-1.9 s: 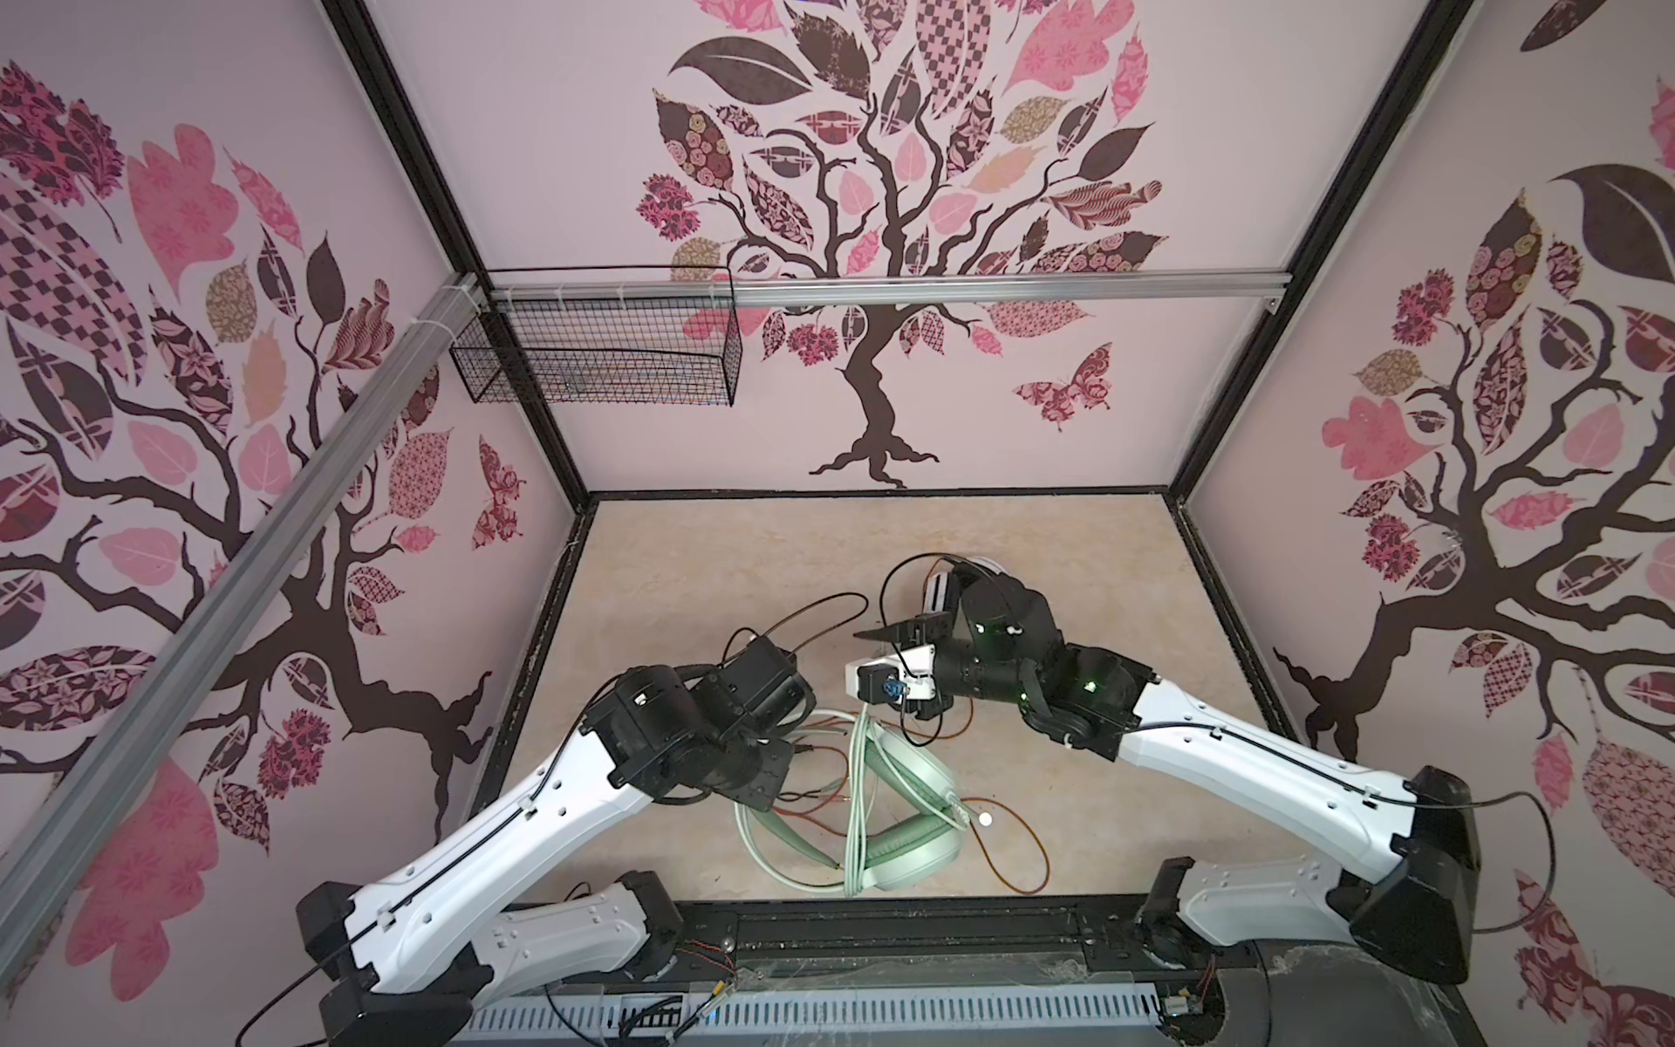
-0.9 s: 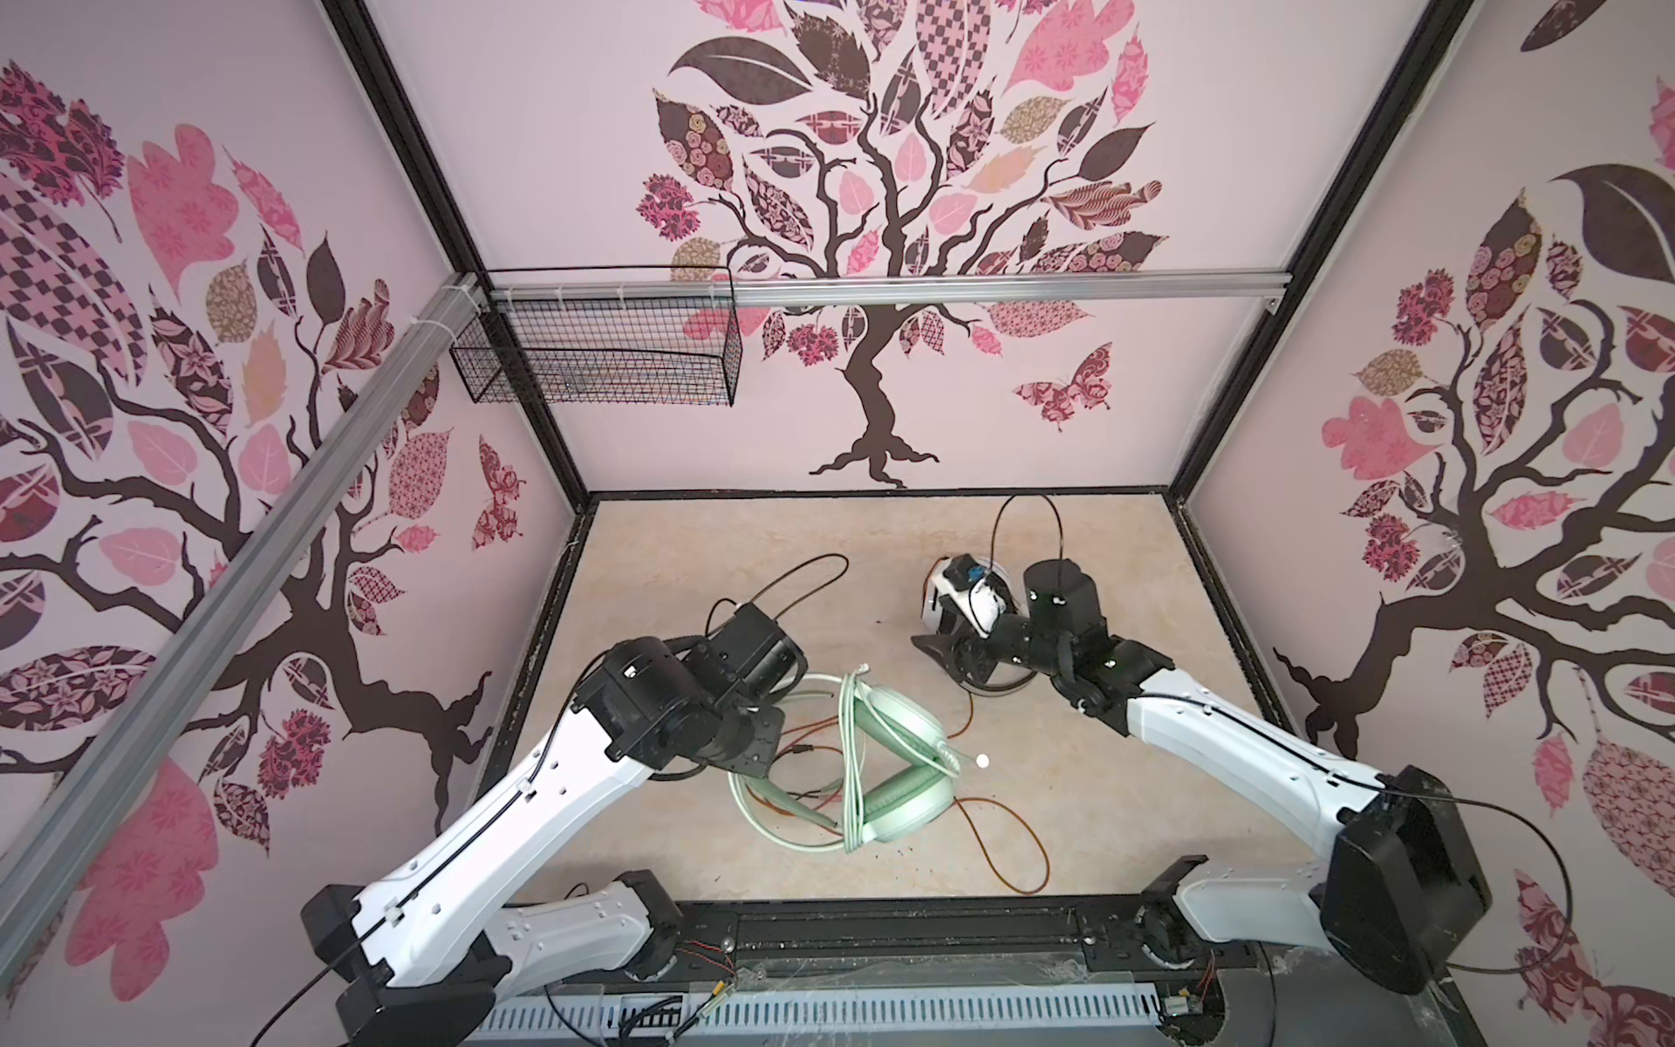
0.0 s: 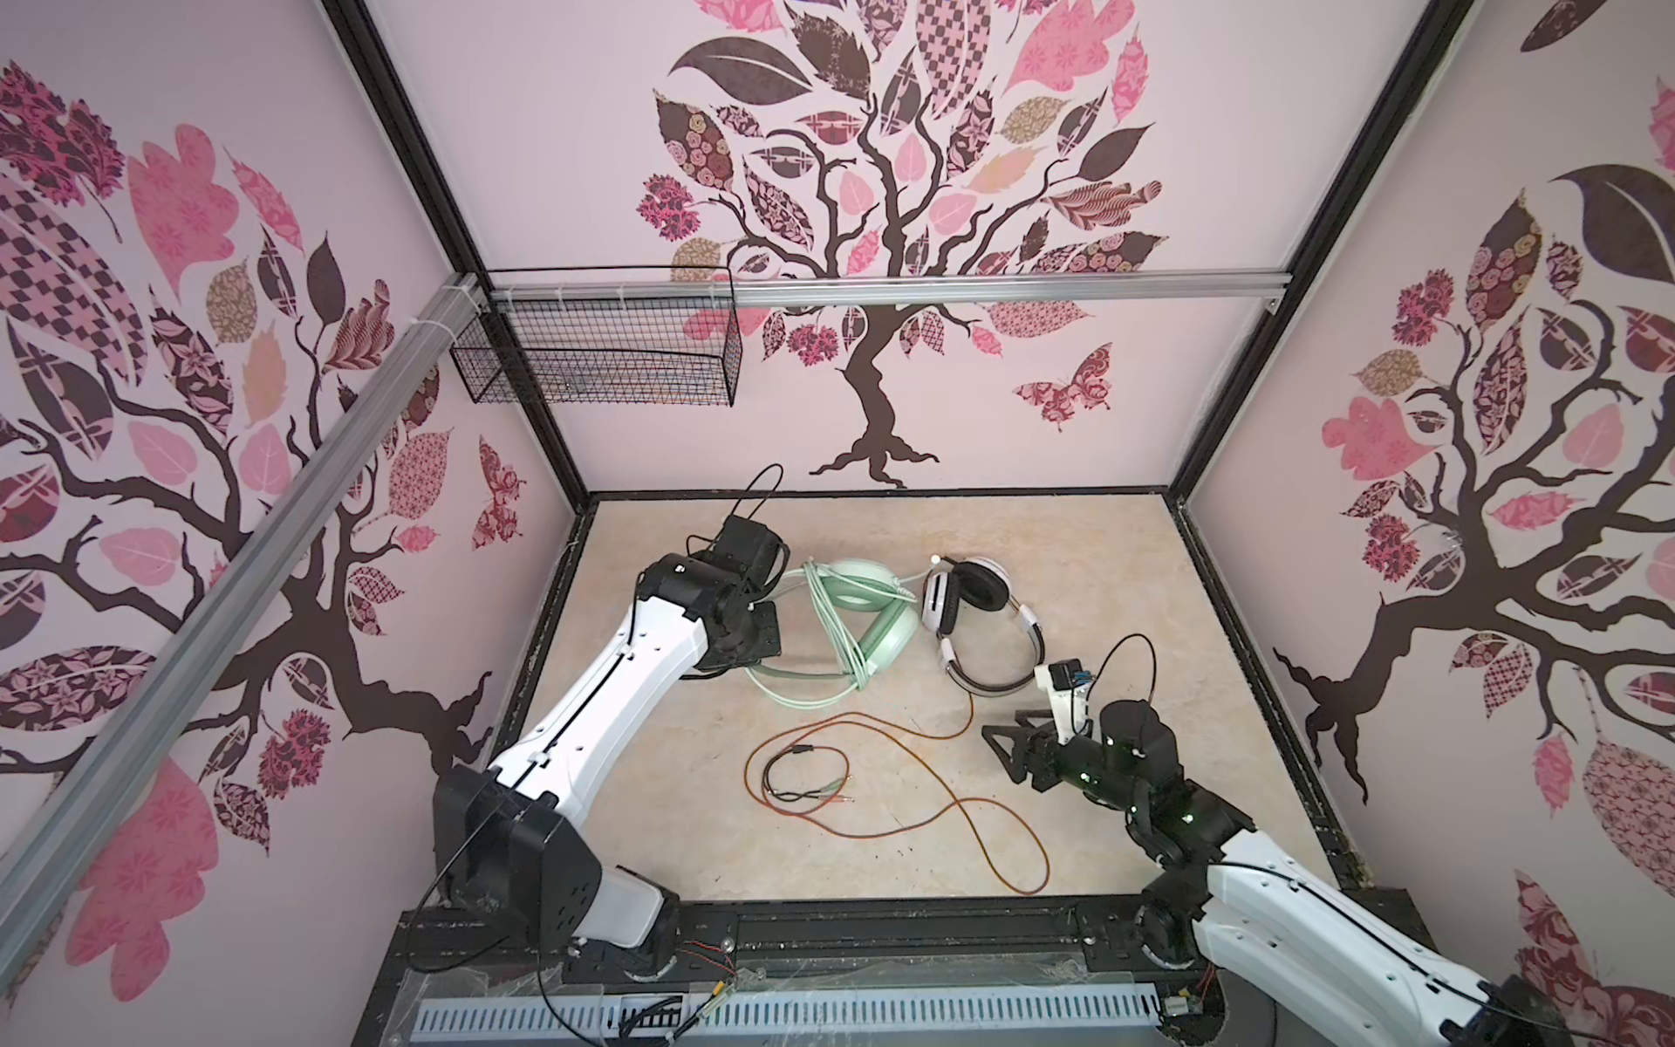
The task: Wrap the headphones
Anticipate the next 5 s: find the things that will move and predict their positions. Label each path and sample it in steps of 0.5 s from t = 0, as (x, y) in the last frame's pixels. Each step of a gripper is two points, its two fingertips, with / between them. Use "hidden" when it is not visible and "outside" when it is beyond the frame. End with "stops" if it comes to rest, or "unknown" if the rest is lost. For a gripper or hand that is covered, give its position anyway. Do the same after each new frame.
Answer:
mint green headphones: (835, 623) (806, 589) (780, 570) (759, 571) (756, 597) (754, 605) (753, 608) stops
robot's left gripper: (747, 650)/(749, 650) (727, 625)/(729, 625) (716, 615)/(718, 614) (699, 624)/(700, 623) (701, 650)/(703, 649) (698, 655)/(700, 655) (694, 658)/(706, 651) (676, 665)/(722, 638) (668, 613)/(718, 584) (630, 620)/(701, 597) (637, 668)/(707, 647)

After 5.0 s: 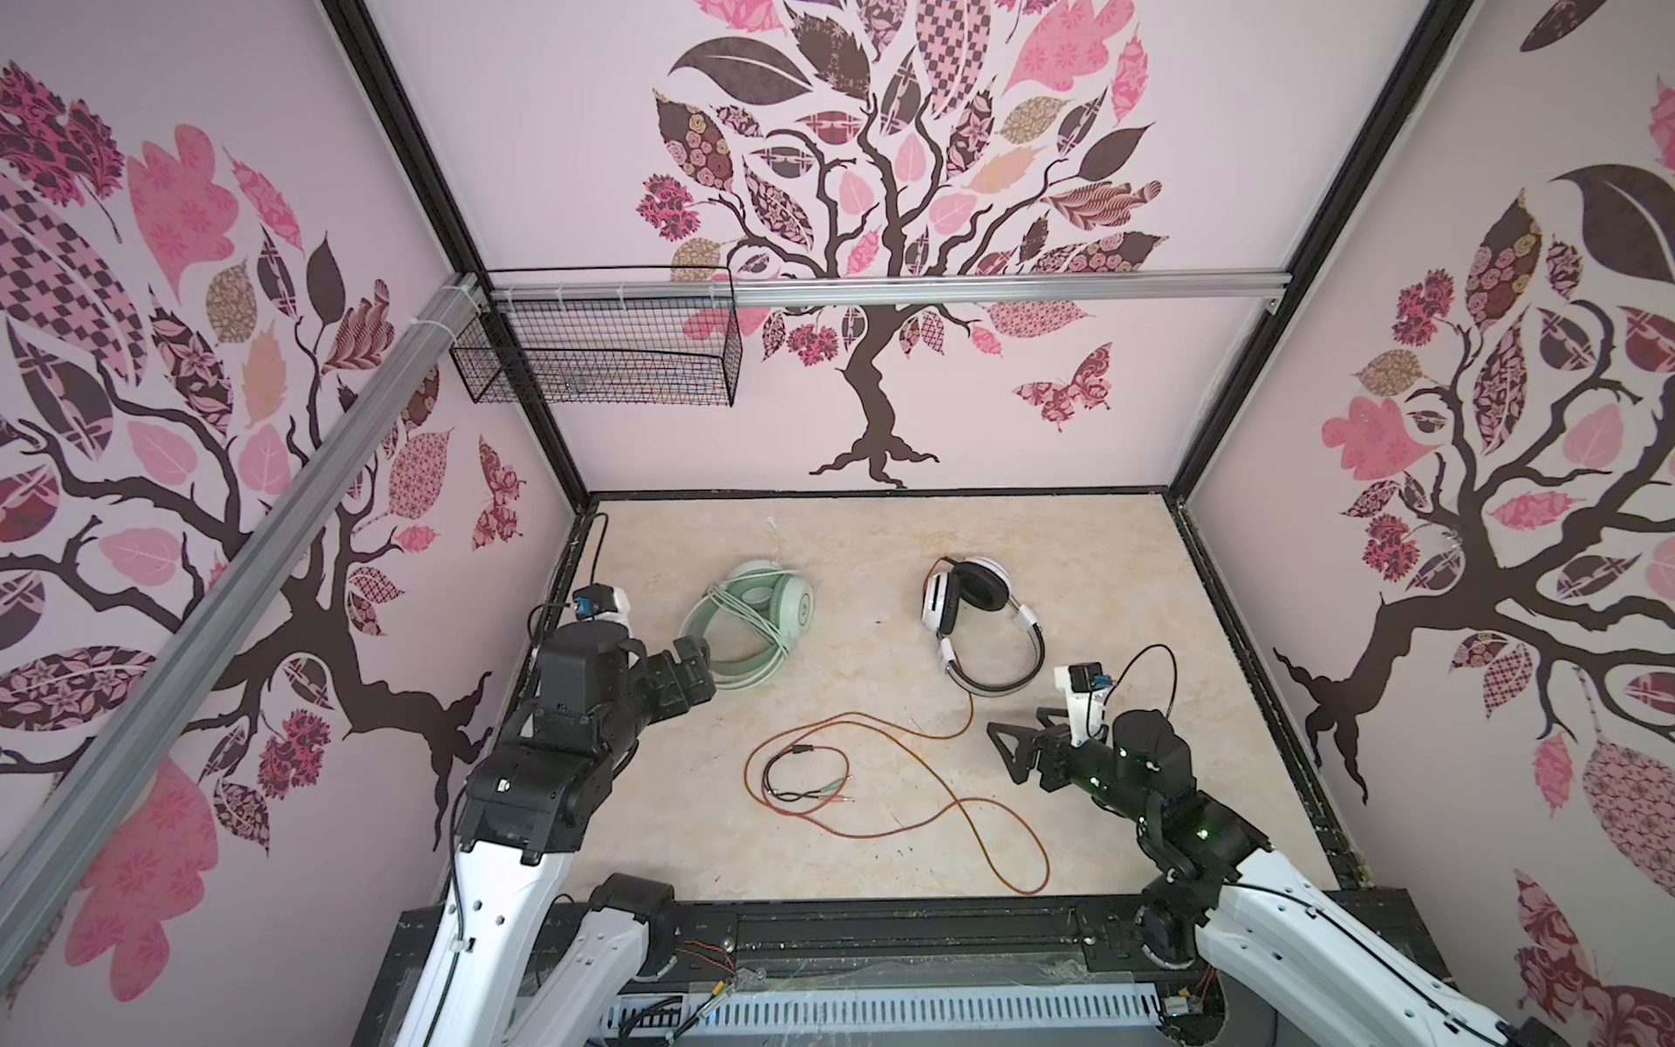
robot's left gripper: (637, 668)/(707, 647) (644, 669)/(713, 652) (665, 668)/(731, 659) (696, 665)/(757, 657) stops
robot's right gripper: (988, 728)/(1036, 714) (989, 740)/(1035, 744) (993, 682)/(1048, 695) (990, 625)/(1050, 630) (982, 657)/(1037, 676) (953, 612)/(1006, 623) (977, 623)/(1033, 626) (986, 613)/(1042, 614) (985, 613)/(1030, 614) (994, 641)/(1006, 643) (989, 646)/(1012, 649)

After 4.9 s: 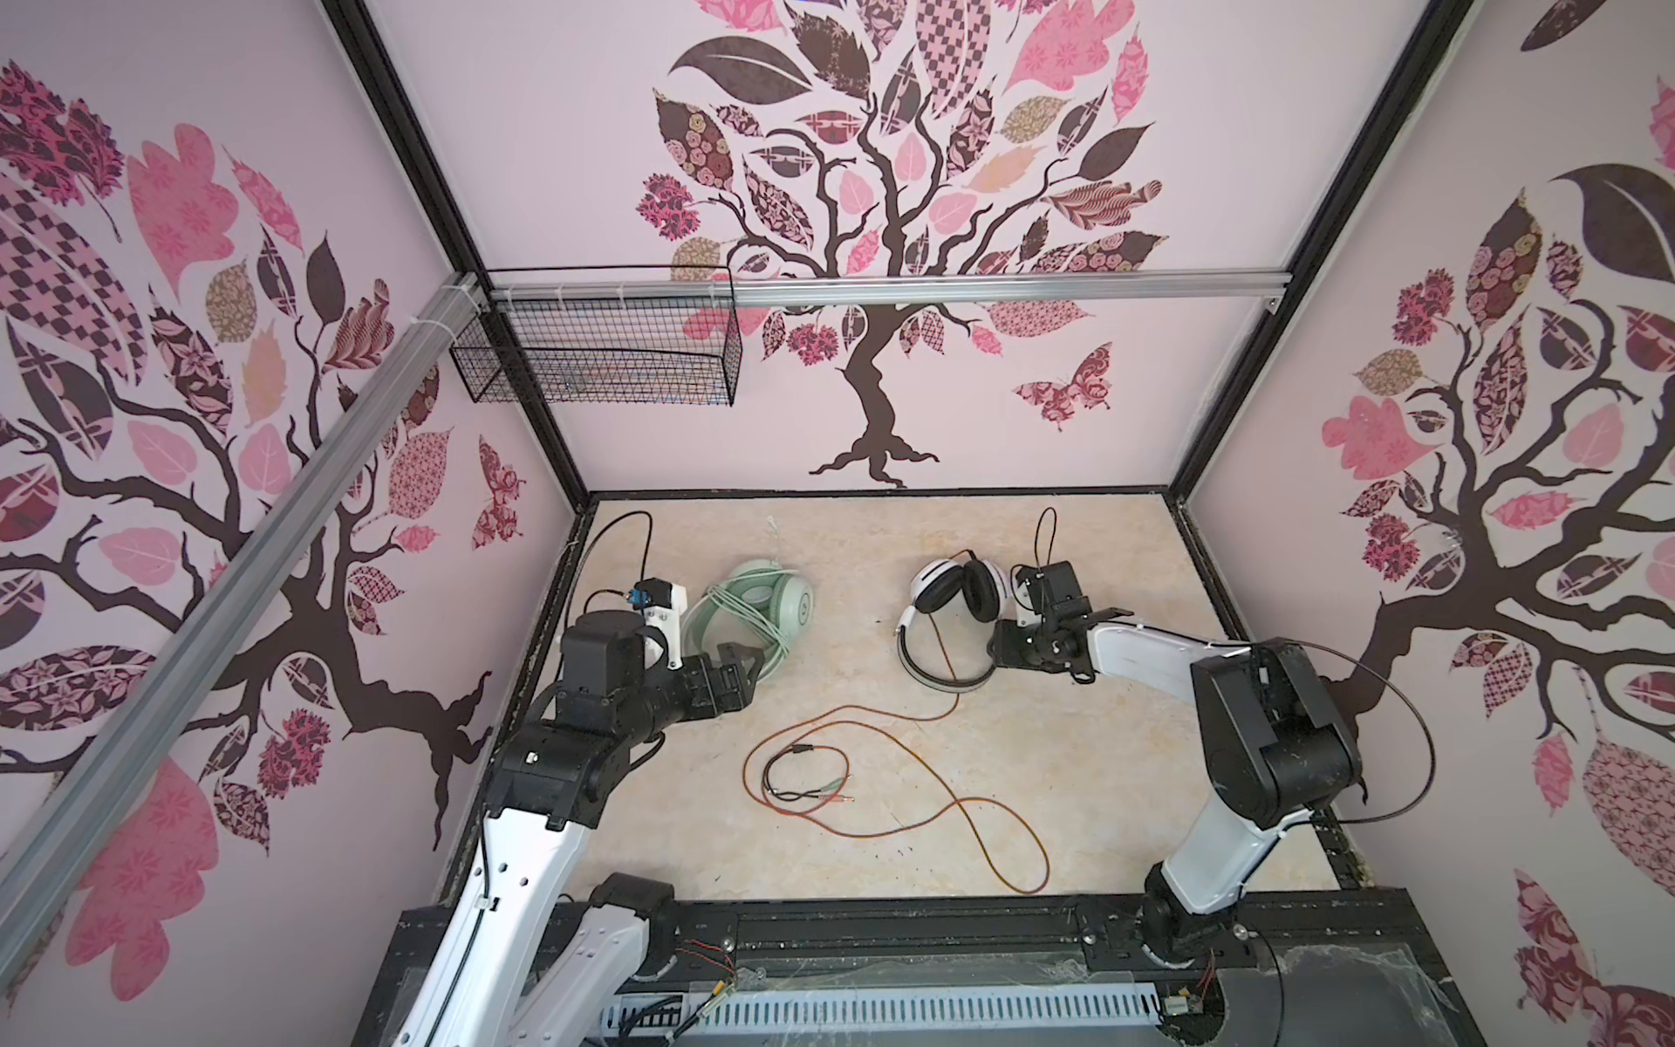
black and white headphones: (953, 615) (956, 612) (957, 610) (972, 638) (964, 658) (942, 667) stops
robot's left gripper: (703, 667)/(763, 658) (703, 667)/(763, 658) (703, 667)/(763, 658) (703, 667)/(763, 658) (702, 667)/(762, 659) (701, 669)/(762, 659) (701, 669)/(762, 659) (722, 684)/(779, 670) (802, 693)/(856, 681) (837, 686)/(880, 677) (852, 686)/(880, 681)
robot's right gripper: (988, 648)/(1012, 651) (988, 627)/(1003, 630) (994, 631)/(1003, 633) (1004, 668)/(1013, 674) (1002, 709)/(1009, 718) (958, 705)/(965, 715) (940, 679)/(973, 721) (1001, 690)/(1048, 713) (1020, 715)/(1066, 734) (1024, 714)/(1067, 731) (1036, 714)/(1077, 732)

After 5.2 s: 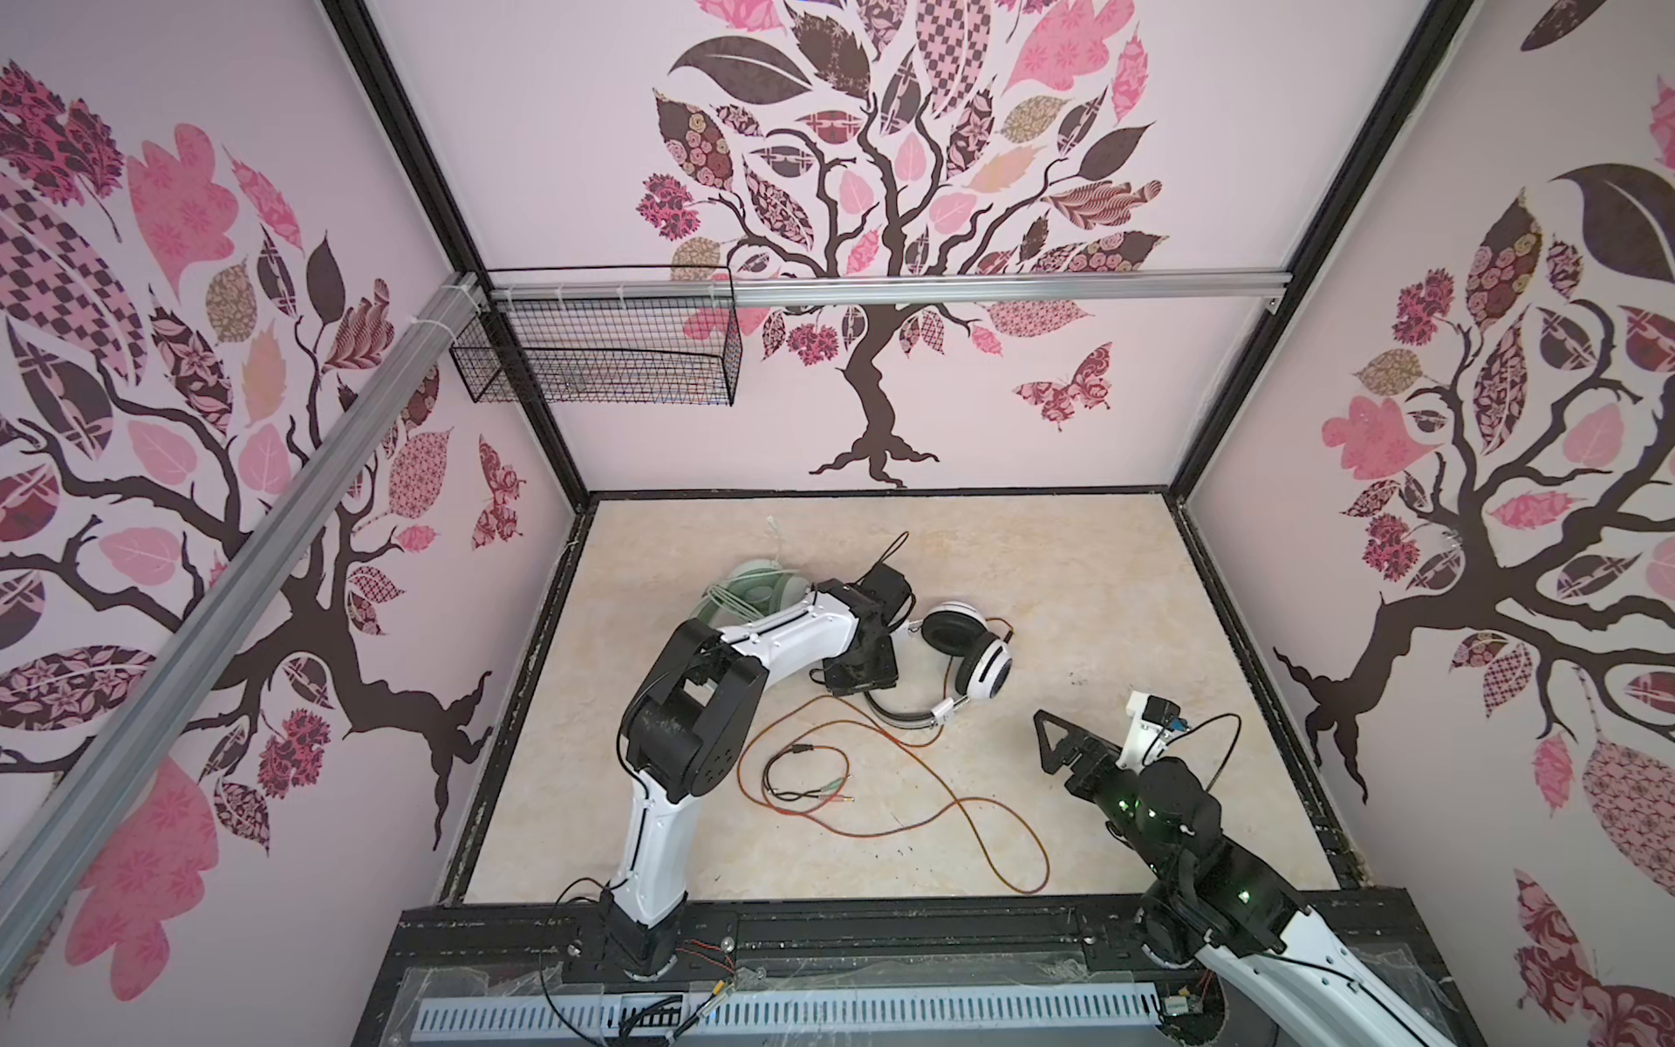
black and white headphones: (942, 665) (941, 666) (940, 667) (942, 670) (917, 660) (865, 684) (848, 743) (854, 762) (861, 781) (867, 797) (870, 792)
robot's left gripper: (853, 689)/(881, 684) (857, 693)/(873, 690) (863, 692)/(865, 692) (862, 690)/(864, 690) (835, 637)/(837, 637) (764, 689)/(765, 688) (748, 743)/(750, 743) (772, 758)/(774, 758) (773, 773)/(775, 774) stops
robot's right gripper: (1037, 715)/(1078, 734) (1041, 716)/(1082, 736) (1046, 717)/(1086, 738) (1049, 717)/(1090, 739) (1054, 716)/(1095, 741) (1048, 714)/(1086, 736) (983, 732)/(1028, 732) (935, 703)/(975, 668) (922, 776)/(948, 715) (898, 791)/(930, 733) (895, 768)/(921, 731)

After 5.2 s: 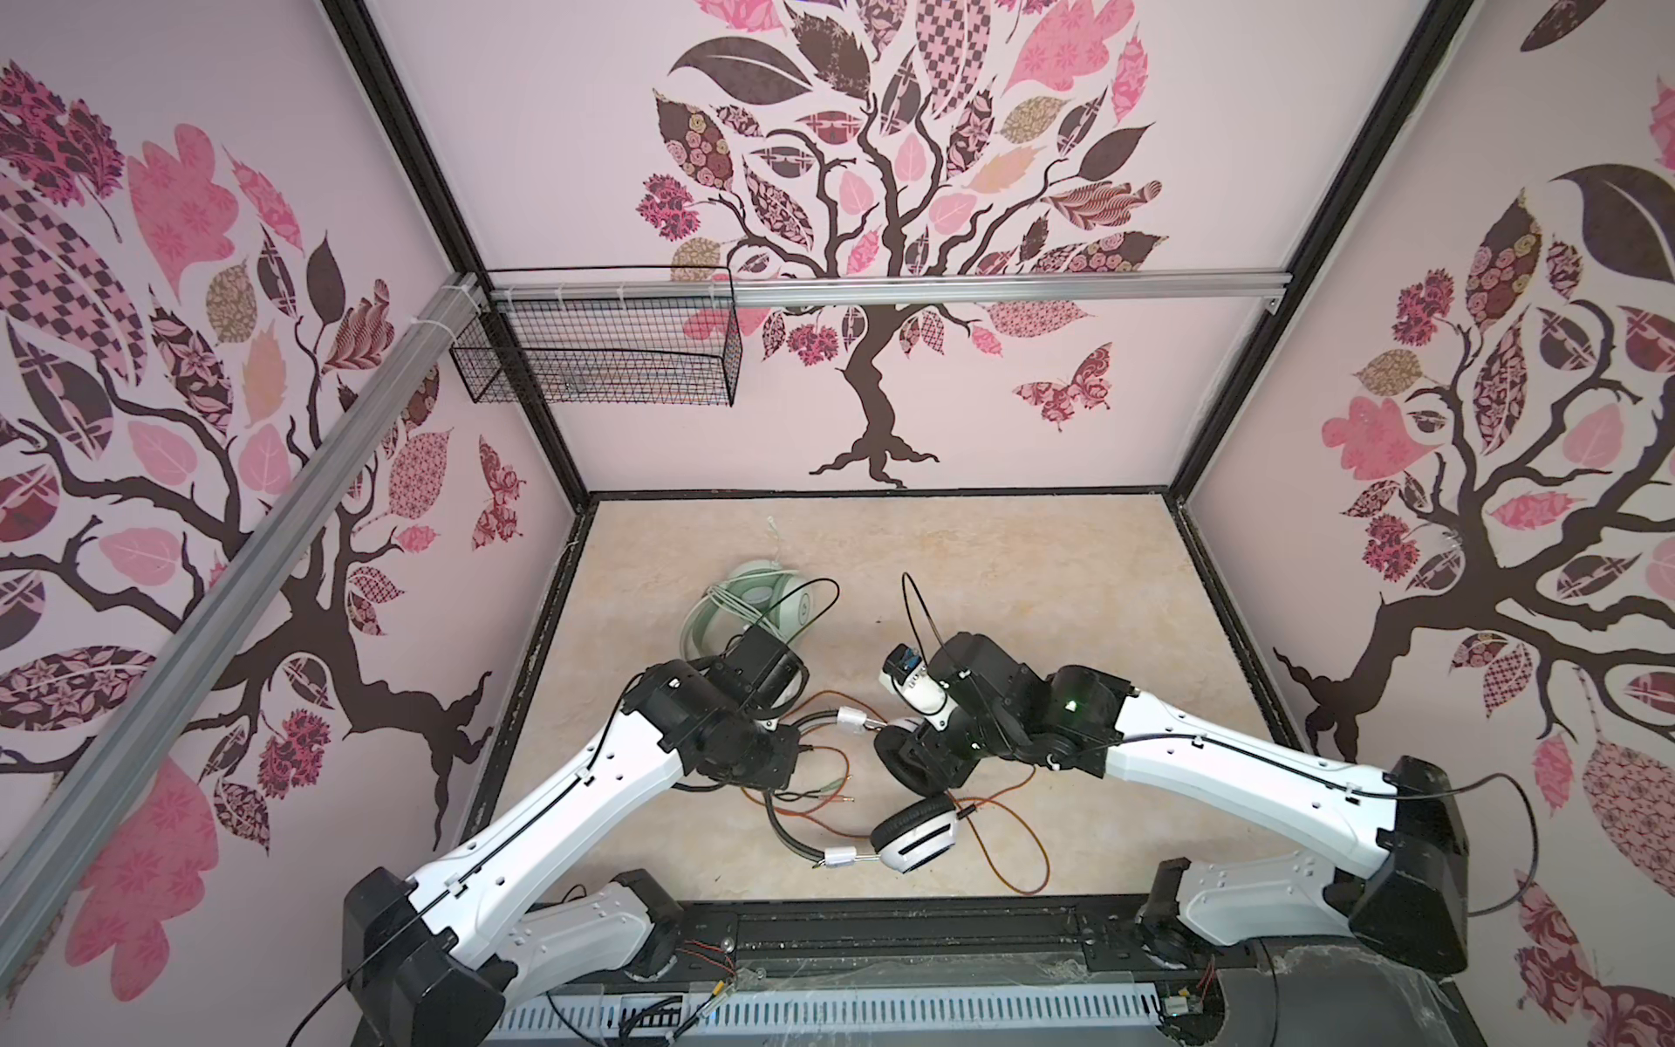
black and white headphones: (872, 788) (877, 766) (874, 769) (865, 785) (856, 790) (860, 789) (872, 783) (887, 787) (909, 803) (904, 796) (901, 791)
robot's left gripper: (774, 772)/(784, 774) (776, 769)/(805, 775) (785, 770)/(786, 770) (772, 772)/(774, 772) (758, 772)/(761, 773) (771, 769)/(774, 769) (782, 768)/(785, 768) (800, 769)/(803, 769) (807, 745)/(840, 748) (809, 748)/(837, 751) (817, 762)/(829, 763)
robot's right gripper: (904, 752)/(922, 730) (914, 734)/(934, 713) (912, 723)/(932, 703) (895, 757)/(932, 705) (908, 771)/(942, 708) (877, 757)/(916, 699) (850, 715)/(883, 671) (873, 715)/(882, 703) (911, 743)/(920, 733) (900, 758)/(935, 716) (919, 736)/(961, 691)

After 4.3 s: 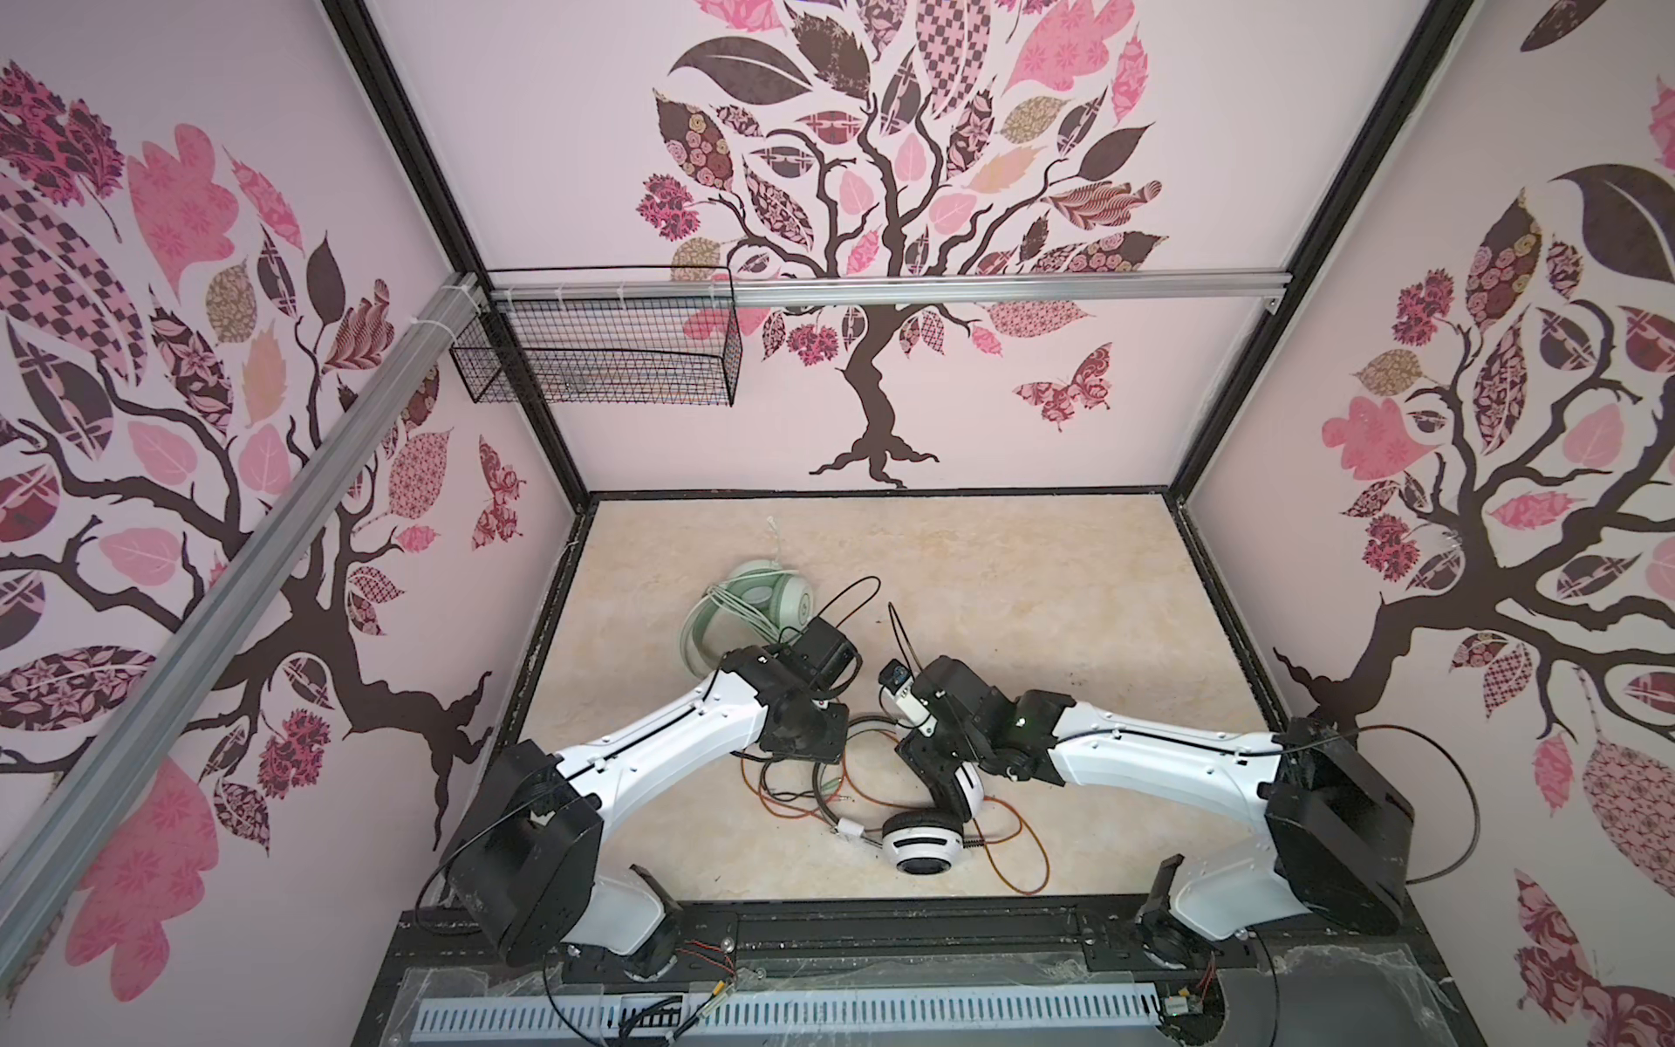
black and white headphones: (906, 798) (902, 793) (899, 788) (895, 783) (878, 739) (840, 733) (840, 697) (836, 651) (832, 645) (823, 634) (822, 608)
orange headphone cable: (890, 798) (890, 796) (890, 793) (890, 790) (886, 781) (882, 777) (883, 775) (885, 770) (884, 766) stops
robot's left gripper: (812, 747)/(840, 750) (815, 756)/(832, 758) (815, 771)/(828, 772) (811, 769)/(813, 769) (785, 708)/(787, 709) (740, 716)/(742, 716) (738, 706)/(740, 705) (737, 636)/(739, 636) (729, 673)/(730, 672) (719, 668)/(721, 667) (719, 643)/(721, 642)
robot's right gripper: (899, 752)/(929, 715) (908, 737)/(947, 694) (930, 736)/(974, 692) (939, 737)/(984, 694) (947, 736)/(993, 693) (972, 712)/(1006, 688) (965, 751)/(989, 738) (968, 753)/(986, 732) (967, 741)/(991, 733) (944, 769)/(968, 764) (943, 738)/(958, 736)

